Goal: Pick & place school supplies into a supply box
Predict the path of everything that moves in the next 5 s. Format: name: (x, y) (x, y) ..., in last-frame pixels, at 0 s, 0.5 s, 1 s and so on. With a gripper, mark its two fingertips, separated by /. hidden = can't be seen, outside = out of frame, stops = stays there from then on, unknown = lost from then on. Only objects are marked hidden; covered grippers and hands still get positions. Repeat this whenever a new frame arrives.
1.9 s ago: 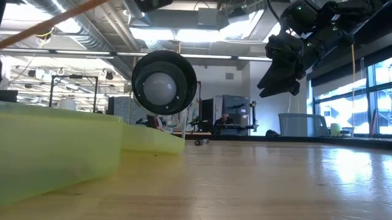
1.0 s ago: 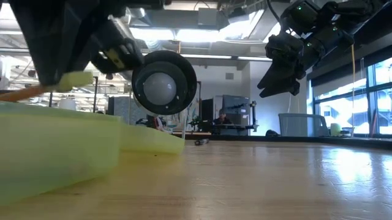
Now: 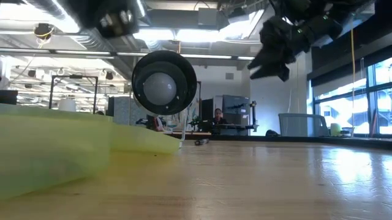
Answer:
dark pen: (202, 142) (202, 142) (202, 142) (202, 142) (202, 142) (208, 142) (219, 136) (232, 121) (244, 107) (228, 27) hidden
robot's left gripper: (82, 32)/(73, 20) outside outside outside outside outside outside outside outside outside outside
robot's right gripper: (248, 68)/(251, 77) (231, 80)/(235, 85) (217, 102)/(223, 106) (205, 119)/(213, 123) (206, 129)/(215, 132) (203, 140)/(212, 143) (216, 144)/(219, 144) (218, 141)/(219, 141) (228, 108)/(228, 108) (205, 23)/(205, 25) outside

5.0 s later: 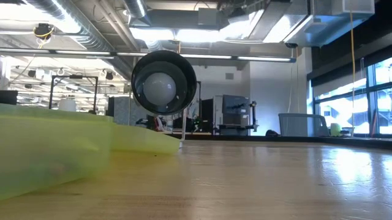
robot's right gripper: outside outside outside outside outside outside outside outside/(163, 3) outside/(173, 12) (202, 27)/(211, 45) (197, 40)/(205, 59)

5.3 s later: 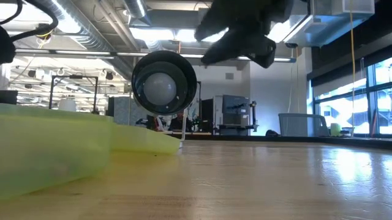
translucent green supply box: (66, 146) (73, 150) (75, 151) (76, 151) (76, 151) (76, 151) (74, 151) (73, 153) (71, 154) (69, 154) (64, 148)
robot's right gripper: (195, 38)/(202, 58) (221, 80)/(222, 88) (209, 118)/(212, 121) (211, 123)/(212, 123) (196, 152)/(205, 146) (185, 179)/(199, 168) (180, 172)/(192, 166) (168, 160)/(179, 153) (156, 151)/(162, 138) (153, 147)/(156, 130) (143, 150)/(153, 145)

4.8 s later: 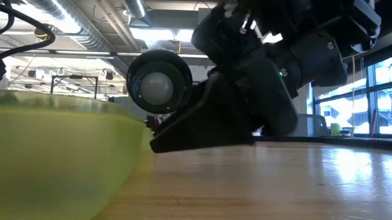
translucent green supply box: (69, 153) (56, 142) (55, 140) (54, 119) (52, 122) (50, 118) (46, 100) (40, 84) (34, 67) (20, 46) (6, 26)
robot's right gripper: (153, 144)/(156, 131) (83, 172)/(108, 160) (84, 196)/(111, 170) (88, 183)/(109, 150) (95, 172)/(113, 135) (103, 159)/(112, 112) (104, 157)/(110, 107) (105, 153)/(104, 98) (89, 106)/(92, 50) (49, 36)/outside (20, 14)/outside

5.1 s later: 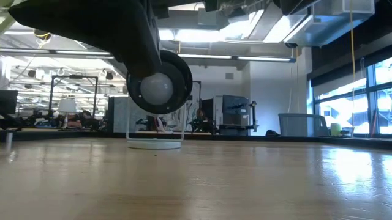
translucent green supply box: (3, 21) (11, 39) (19, 56) (28, 73) (28, 75) (29, 76) (25, 75) (21, 73) (23, 73) (21, 73) (19, 77)
robot's left gripper: outside outside (31, 39)/(31, 39) (76, 37)/(76, 37) (64, 25)/(64, 25) outside outside outside outside outside outside
robot's right gripper: (20, 14)/outside (21, 15)/outside (28, 22)/outside (40, 29)/outside (39, 13)/outside (38, 4)/outside outside outside outside outside outside

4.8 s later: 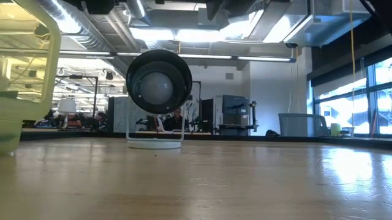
translucent green supply box: (21, 73) (16, 82) (10, 109) (10, 119) (9, 128) (18, 129) (26, 129) (31, 129) stops
robot's left gripper: outside outside outside outside outside outside outside outside outside outside (77, 16)/(76, 15)
robot's right gripper: outside outside outside outside/(56, 11) outside/(58, 16) outside/(53, 15) outside/(56, 25) outside/(62, 26) outside outside outside/(276, 9)

